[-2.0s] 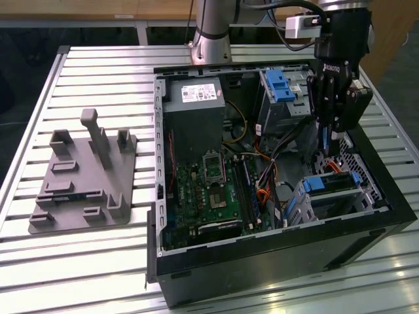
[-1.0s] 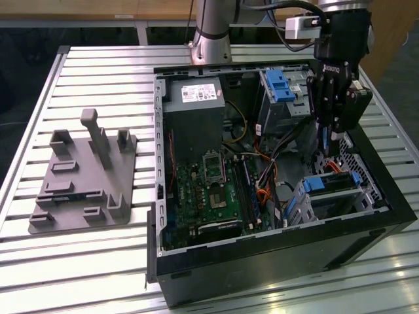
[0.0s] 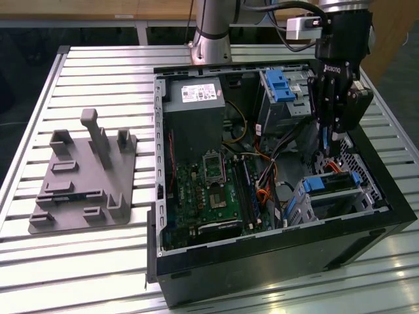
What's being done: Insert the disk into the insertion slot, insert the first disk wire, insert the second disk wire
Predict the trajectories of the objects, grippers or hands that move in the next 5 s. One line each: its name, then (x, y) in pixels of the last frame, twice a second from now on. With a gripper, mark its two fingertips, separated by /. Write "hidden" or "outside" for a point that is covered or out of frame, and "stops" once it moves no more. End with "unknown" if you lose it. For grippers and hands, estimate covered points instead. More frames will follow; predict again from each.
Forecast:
blue SATA cable connector: (326, 142) (326, 142) (326, 143) (326, 144) (327, 145) (327, 145) (327, 145) (331, 146) stops
gripper: (325, 139)/(334, 143) (325, 139)/(334, 143) (326, 140)/(334, 143) (328, 141)/(330, 142) (329, 141)/(330, 142) (329, 141)/(330, 142) (329, 141)/(330, 142) (334, 140)/(336, 141) (335, 140)/(337, 141) (333, 140)/(334, 140) (331, 140)/(332, 141)

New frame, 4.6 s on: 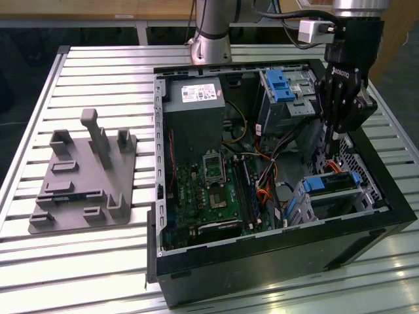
blue SATA cable connector: (331, 147) (330, 148) (330, 148) (329, 148) (329, 148) (330, 150) (330, 152) (331, 154) (331, 155) stops
gripper: (332, 140)/(334, 140) (330, 140)/(332, 141) (327, 139)/(329, 140) (327, 139)/(328, 140) (329, 140)/(330, 141) (330, 142)/(331, 144) (330, 144)/(332, 145) (331, 146)/(333, 147) stops

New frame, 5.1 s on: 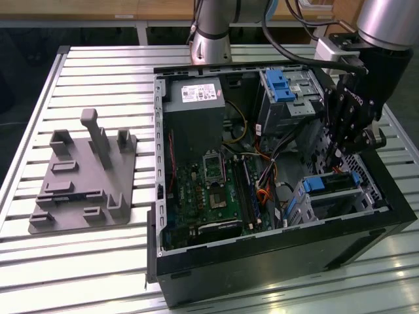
blue SATA cable connector: (333, 158) (334, 160) (335, 162) (336, 164) (337, 165) (337, 165) (337, 167) (337, 167) (335, 166) stops
gripper: (334, 148)/(335, 149) (336, 151)/(338, 152) (338, 152)/(339, 154) (338, 153)/(340, 154) (339, 153)/(340, 154) (339, 153)/(340, 155) (339, 154)/(341, 156) (339, 154)/(341, 156) (338, 153)/(340, 155) (336, 150)/(337, 151) (336, 150)/(337, 151)

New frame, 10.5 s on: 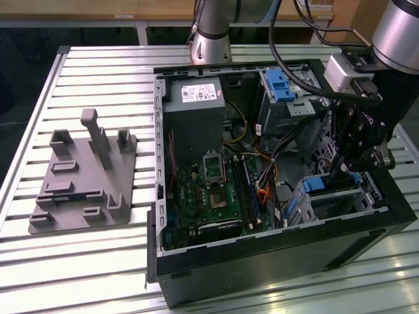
gripper: (339, 156)/(341, 157) (339, 156)/(341, 157) (339, 156)/(341, 158) (339, 157)/(340, 158) (339, 157)/(340, 159) (338, 156)/(341, 161) (335, 151)/(345, 163) (338, 147)/(348, 158) (342, 139)/(352, 151) (347, 130)/(358, 142) (350, 124)/(361, 136)

